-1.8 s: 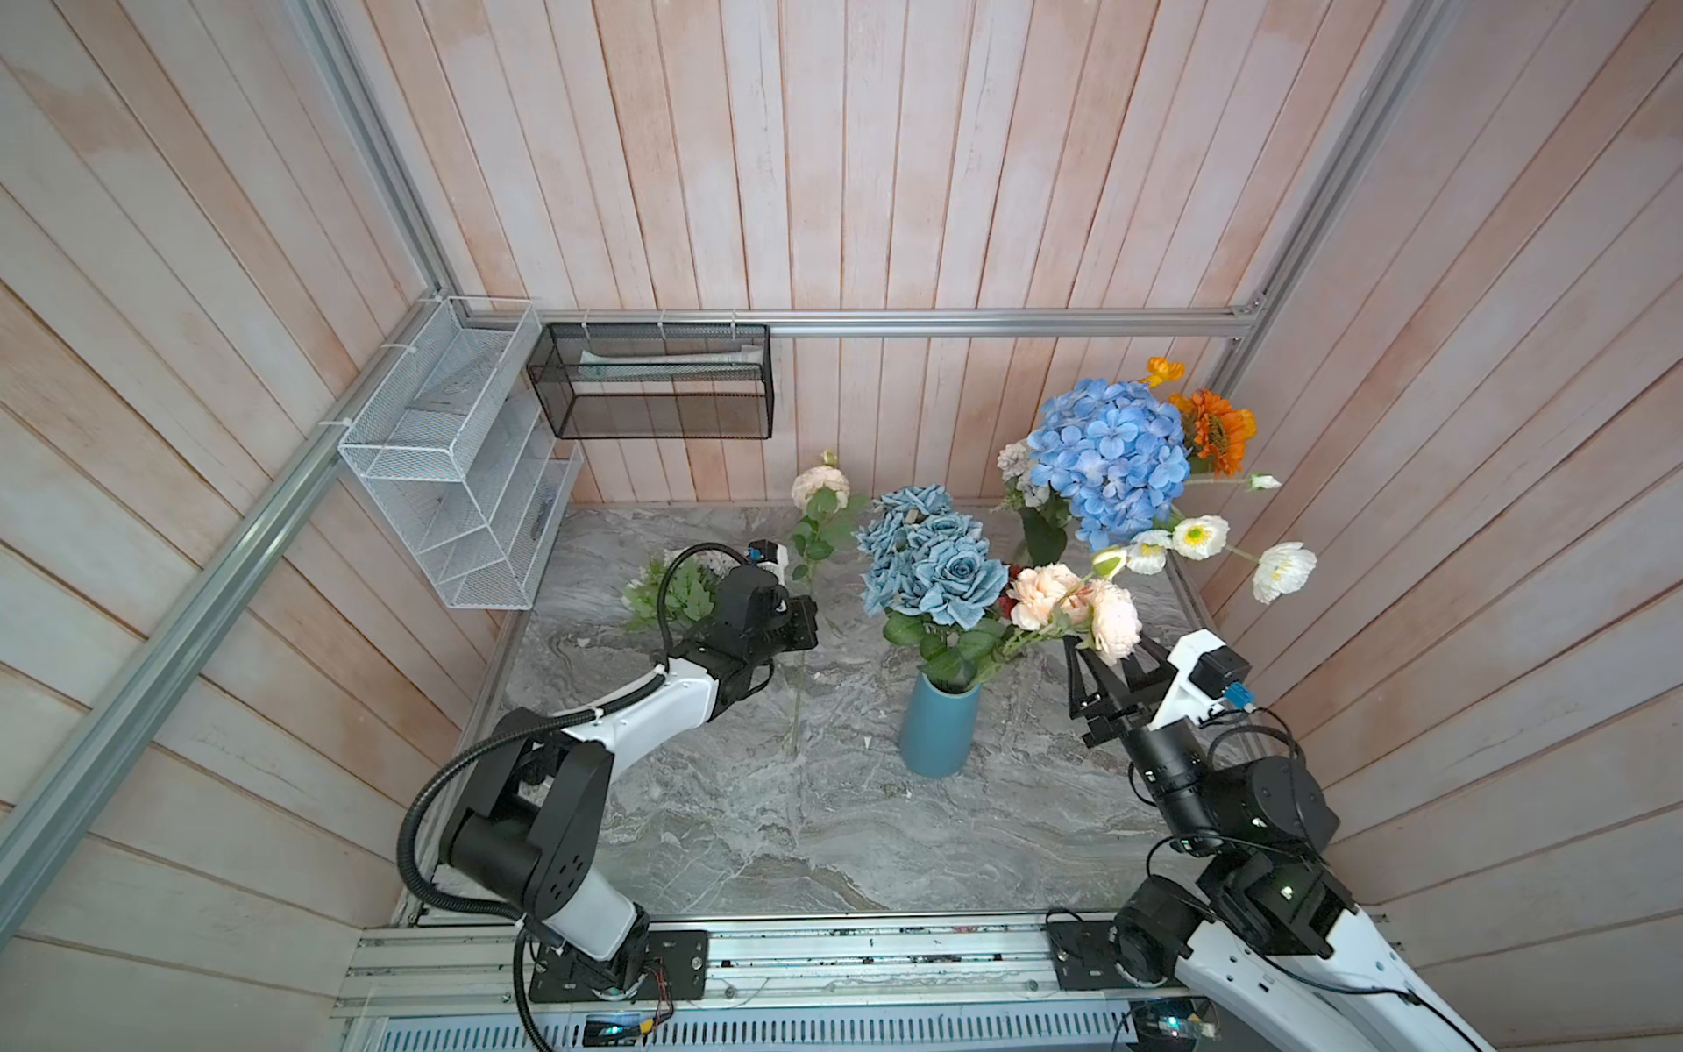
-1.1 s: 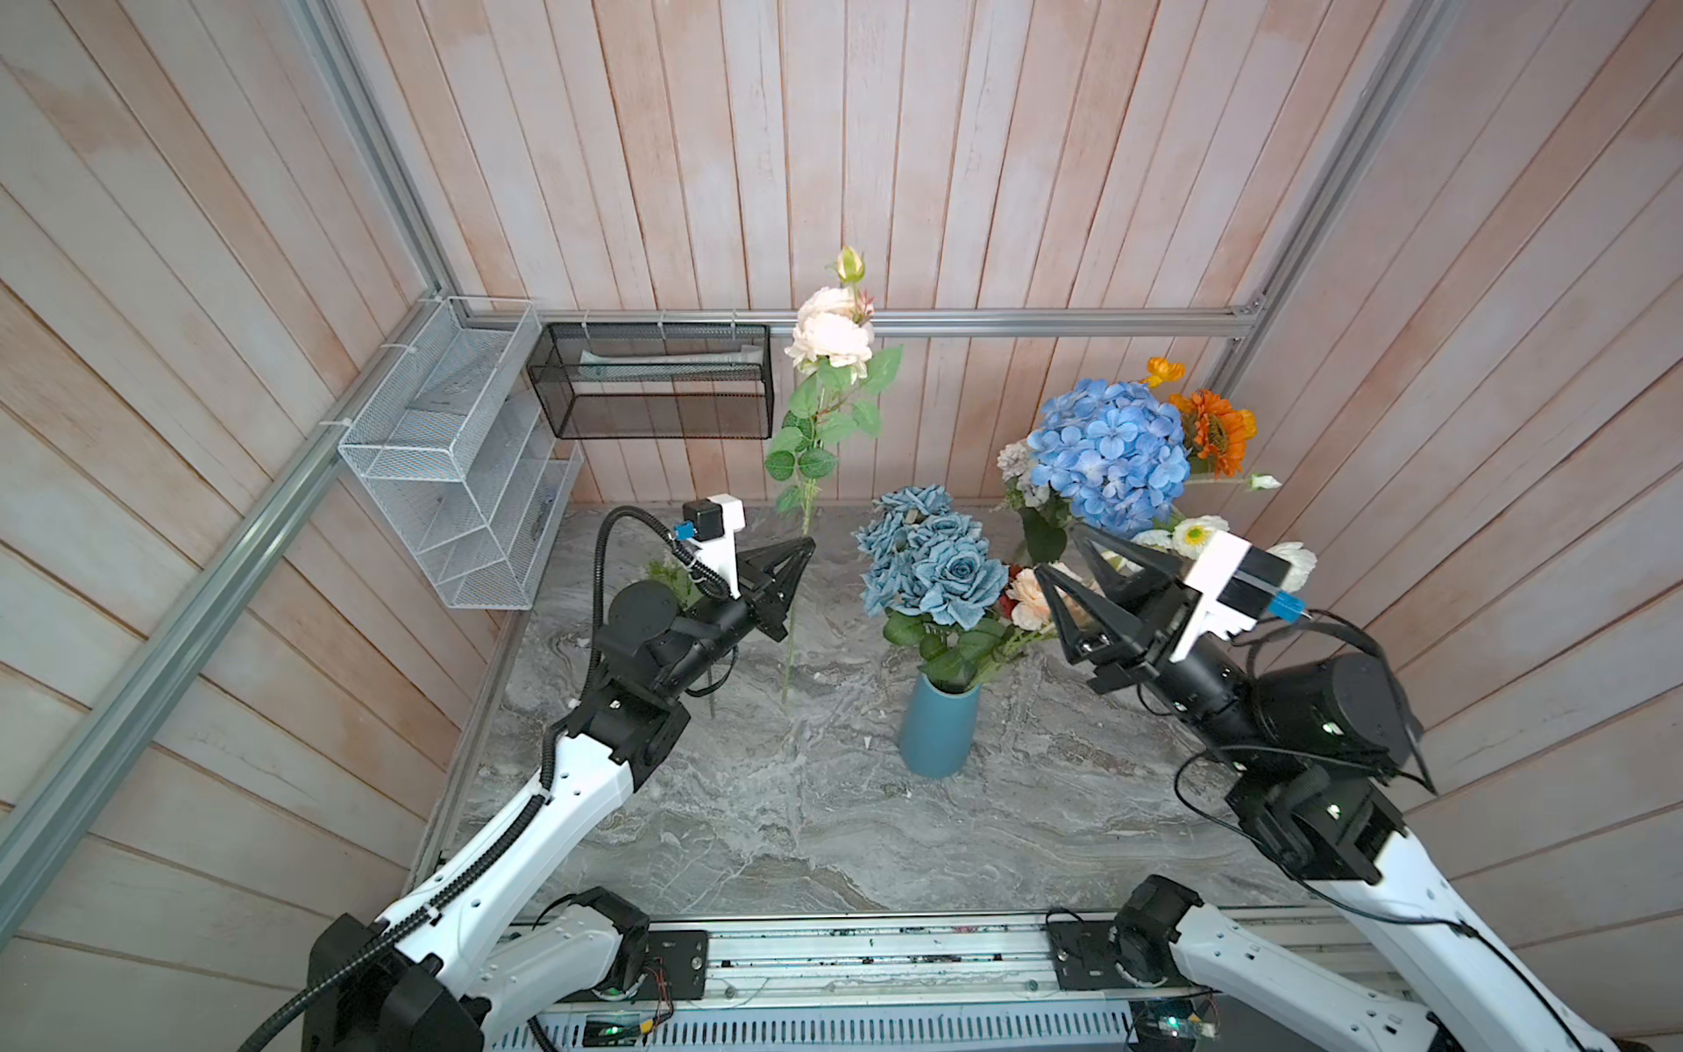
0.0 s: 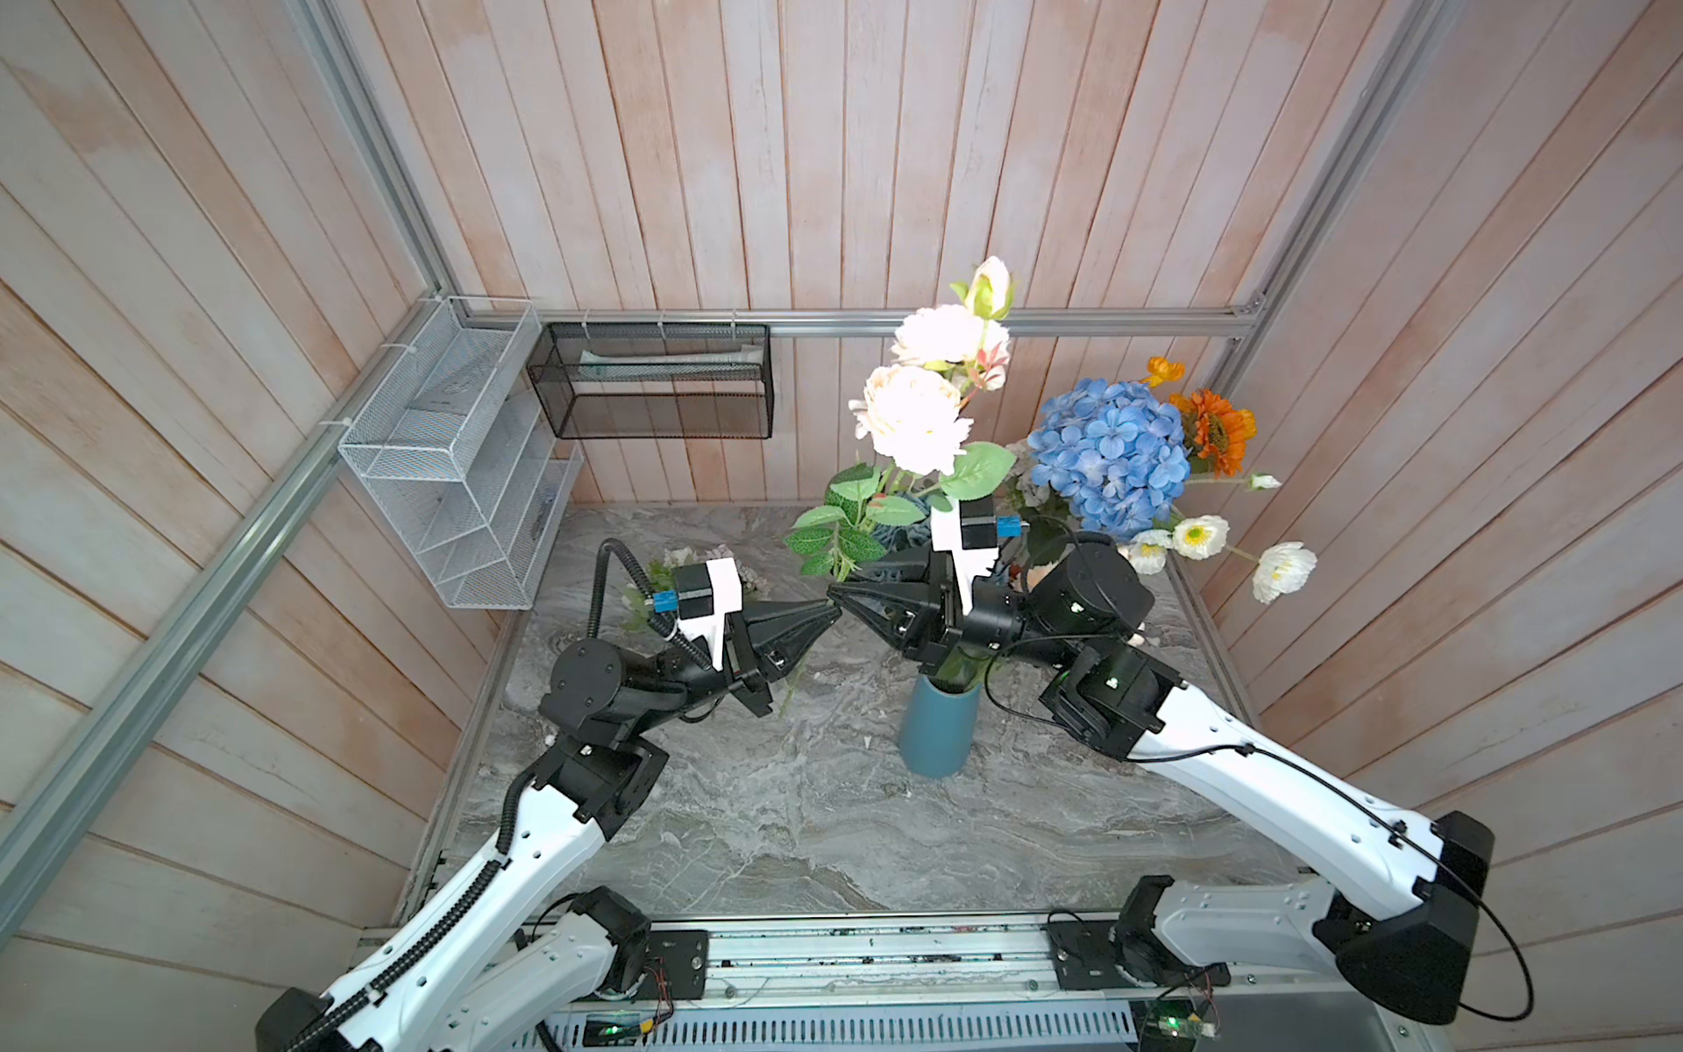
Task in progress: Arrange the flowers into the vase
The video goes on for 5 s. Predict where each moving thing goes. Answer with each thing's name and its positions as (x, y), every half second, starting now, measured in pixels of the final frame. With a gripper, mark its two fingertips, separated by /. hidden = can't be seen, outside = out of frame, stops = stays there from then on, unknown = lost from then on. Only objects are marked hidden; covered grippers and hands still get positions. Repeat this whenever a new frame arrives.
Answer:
peach rose stem: (910, 439) (947, 460) (1018, 478) (1090, 496) (1032, 533) (1018, 579) (1011, 607) (989, 611) (952, 612) (961, 623) (973, 635)
robot's left gripper: (839, 607)/(840, 610) (833, 580)/(860, 645) (788, 586)/(833, 635) (870, 611)/(910, 653) (895, 587)/(935, 623) (892, 580)/(934, 614) (893, 579)/(934, 612) (892, 580)/(933, 612) (890, 580)/(932, 612) (871, 575)/(920, 606) (727, 600)/(786, 600)
robot's right gripper: (830, 588)/(833, 571) (837, 580)/(838, 574) (929, 612)/(930, 609) (991, 597)/(993, 595) (968, 611)/(970, 608) (963, 658)/(965, 656) (963, 664)/(987, 641) (959, 651)/(979, 631) (935, 654)/(955, 632) (947, 656)/(961, 645) (986, 656)/(1009, 636)

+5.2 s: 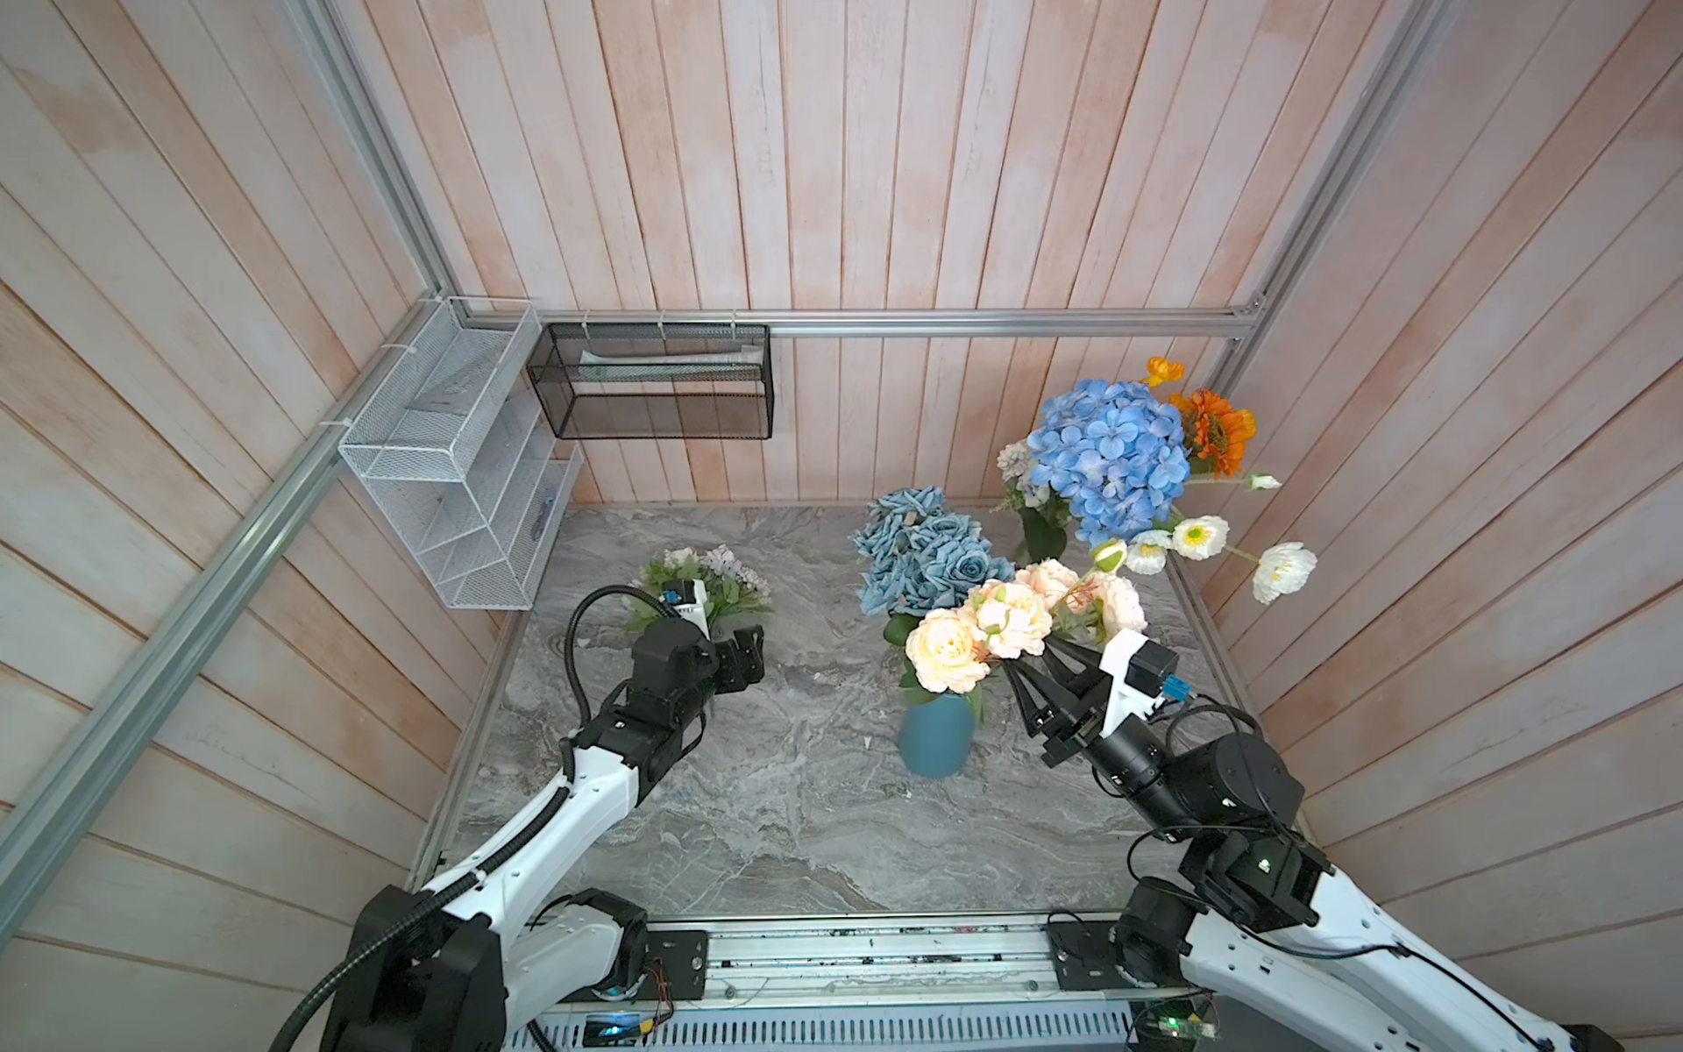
lilac and white bouquet: (694, 594) (694, 594) (698, 593) (708, 575) (731, 510) (773, 418) (896, 426) (968, 475) (991, 493) (1161, 508) (1287, 558)
robot's left gripper: (709, 640)/(760, 632) (690, 683)/(723, 672) (716, 664)/(724, 662) (720, 671)/(722, 670) (754, 601)/(756, 601) (800, 534)/(803, 536) (888, 534)/(890, 538) (924, 567)/(925, 572) (884, 541)/(924, 629) (865, 648)/(911, 698) (922, 631)/(967, 683)
robot's right gripper: (1002, 652)/(1028, 631) (1022, 646)/(1050, 625) (1029, 640)/(1059, 619) (1049, 640)/(1079, 617) (1077, 615)/(1108, 582) (958, 557)/(982, 520) (878, 564)/(892, 529) (898, 553)/(904, 537) (913, 545)/(915, 541) (1005, 527)/(1007, 524) (1163, 576)/(1164, 573)

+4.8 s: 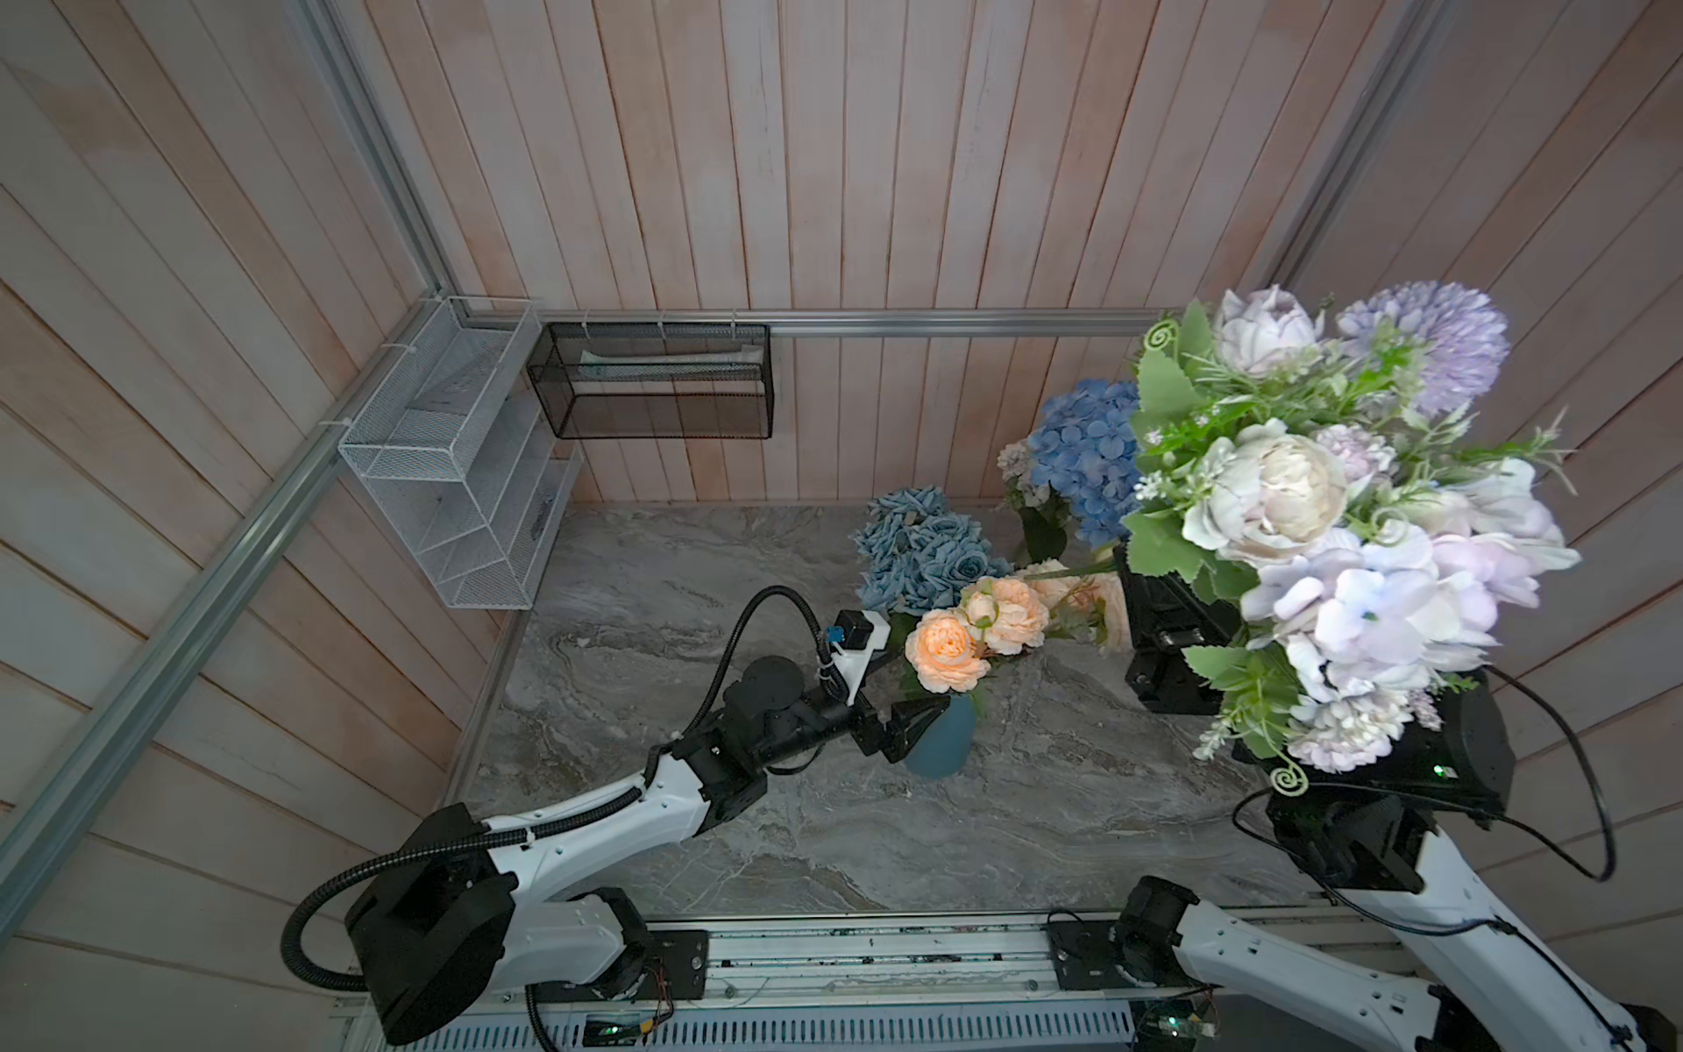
peach rose stem: (973, 639) (962, 607) (954, 590) (950, 588) (946, 589) (944, 587) (946, 589) (938, 585) (932, 582) (926, 578) (916, 572)
lilac and white bouquet: (1328, 531) (1225, 599) (1125, 650) (1059, 687) (1025, 701) (1015, 684) (1026, 690) (1008, 676) (1005, 675) (999, 673) (1011, 681)
robot's left gripper: (904, 650)/(949, 701) (925, 605)/(973, 654) (912, 595)/(962, 635) (907, 599)/(956, 636) (907, 601)/(953, 636) (906, 602)/(953, 636) (906, 602)/(952, 636) (906, 602)/(952, 636) (906, 602)/(951, 635) (905, 601)/(950, 634) (880, 597)/(932, 624)
robot's right gripper: (1119, 544)/(1121, 540) (1122, 622)/(1123, 619) (1018, 682)/(1019, 679) (997, 693)/(999, 691) (977, 692)/(979, 689) (975, 671)/(977, 669) (975, 689)/(976, 687) (964, 680)/(966, 678) (954, 686)/(967, 671) (971, 692)/(982, 676) (991, 689)/(992, 688)

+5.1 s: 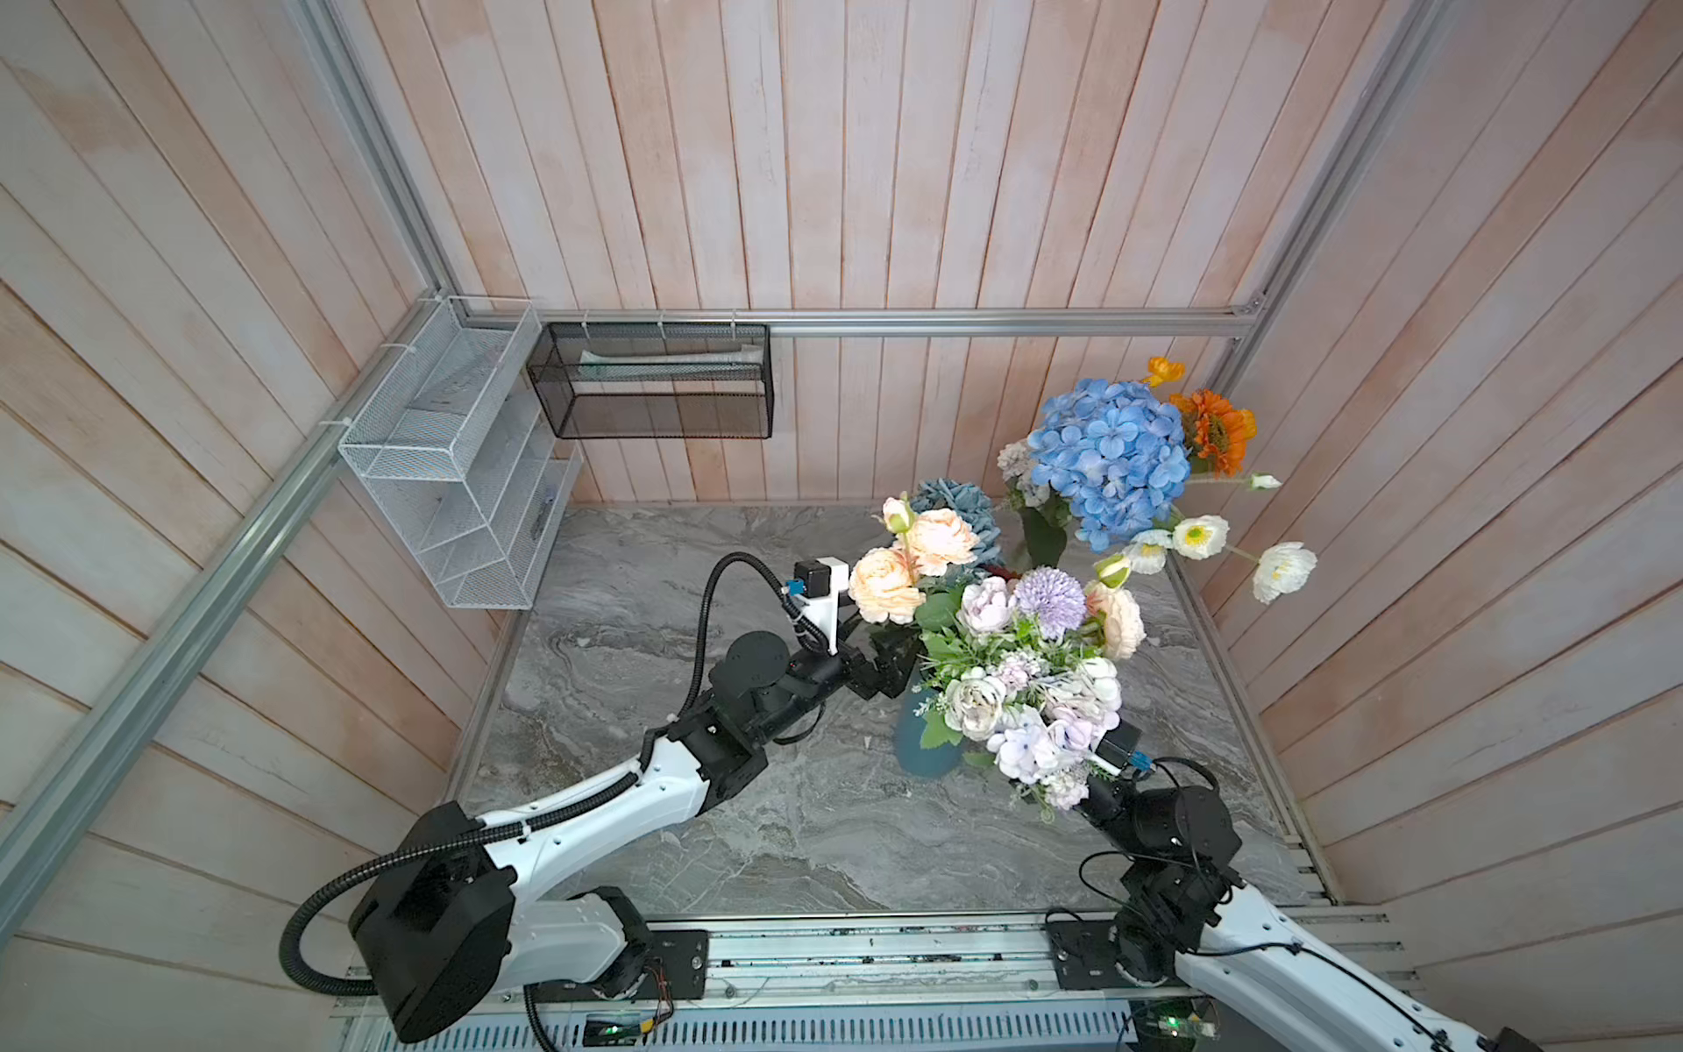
lilac and white bouquet: (1020, 686) (984, 689) (977, 684) (968, 671) (981, 684) (981, 686) (973, 686) (970, 686) stops
dusty blue rose bunch: (949, 542) (947, 542) (944, 542) (913, 539) (936, 542) stops
pale pink rose stem: (1070, 615) (1065, 610) (1063, 617) (1047, 584) (1068, 597) stops
robot's left gripper: (877, 597)/(930, 624) (884, 604)/(934, 633) (886, 606)/(935, 636) (891, 610)/(940, 641) (895, 613)/(943, 645) (891, 616)/(941, 649) (838, 673)/(890, 704) (837, 655)/(889, 666) (875, 641)/(924, 656) (879, 642)/(928, 660) (812, 619)/(866, 628)
robot's right gripper: (993, 695)/(994, 694) (969, 692)/(970, 690) (965, 688)/(966, 687) (950, 676)/(951, 675) (956, 714)/(976, 695) (946, 744)/(987, 709) (939, 735)/(982, 696) (928, 718)/(972, 674) (915, 706)/(959, 660) (912, 697)/(950, 658) (908, 697)/(944, 656)

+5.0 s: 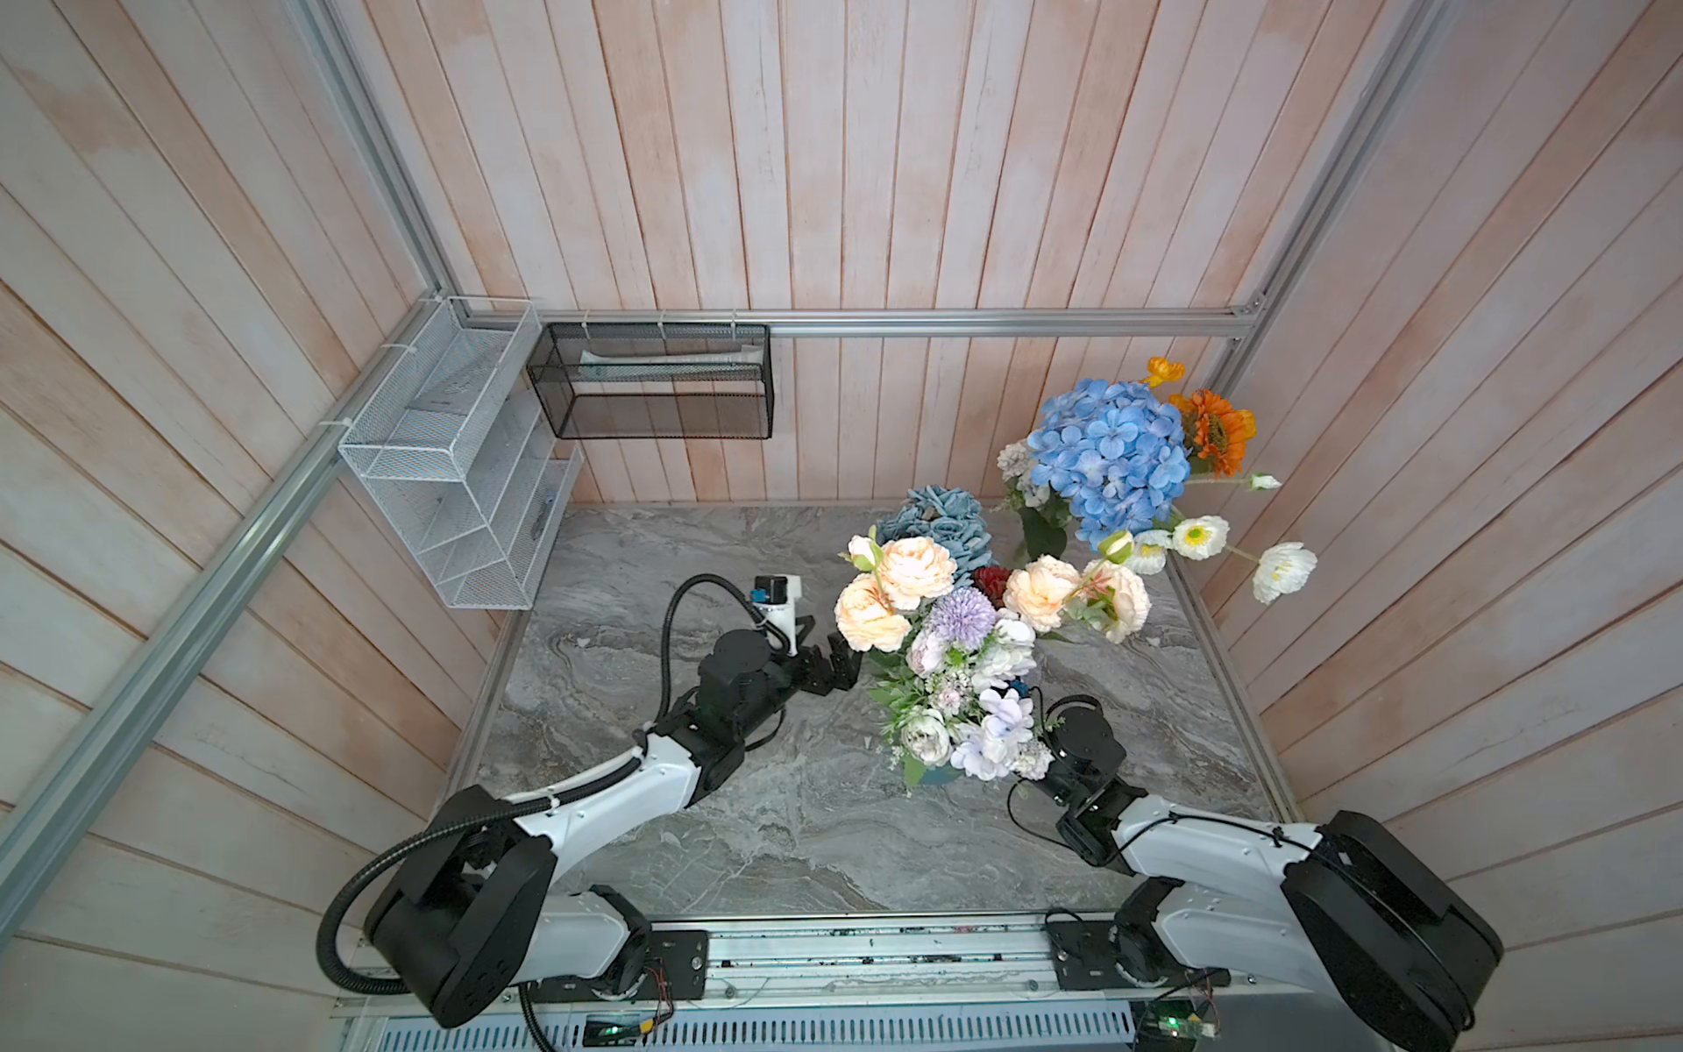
peach rose stem: (894, 597) (825, 550) (781, 485) (764, 452) (759, 446) (756, 437) (753, 427) stops
lilac and white bouquet: (957, 686) (902, 635) (847, 564) (822, 527) (816, 521) (813, 515) stops
teal vase: (936, 726) (895, 690) (846, 618) (822, 579) stops
dusty blue rose bunch: (936, 547) (871, 508) (826, 447) (807, 417) stops
pale pink rose stem: (1070, 600) (997, 535) (938, 477) (911, 451) (903, 448) stops
robot's left gripper: (812, 619)/(866, 628) (709, 636)/(765, 628) (696, 645)/(753, 635) (693, 650)/(750, 640) (690, 650)/(747, 640) (687, 648)/(744, 638) (676, 649)/(735, 638) (618, 649)/(681, 628) (607, 650)/(673, 634) (620, 644)/(685, 640) (622, 641)/(686, 639)
robot's right gripper: (908, 697)/(944, 656) (863, 665)/(896, 622) (799, 580)/(832, 542) (784, 542)/(816, 509) (780, 534)/(819, 492) (791, 551)/(831, 508) (821, 607)/(860, 566) (925, 620)/(981, 589) (1055, 634)/(1122, 634) (1069, 640)/(1134, 644) (1072, 637)/(1136, 642)

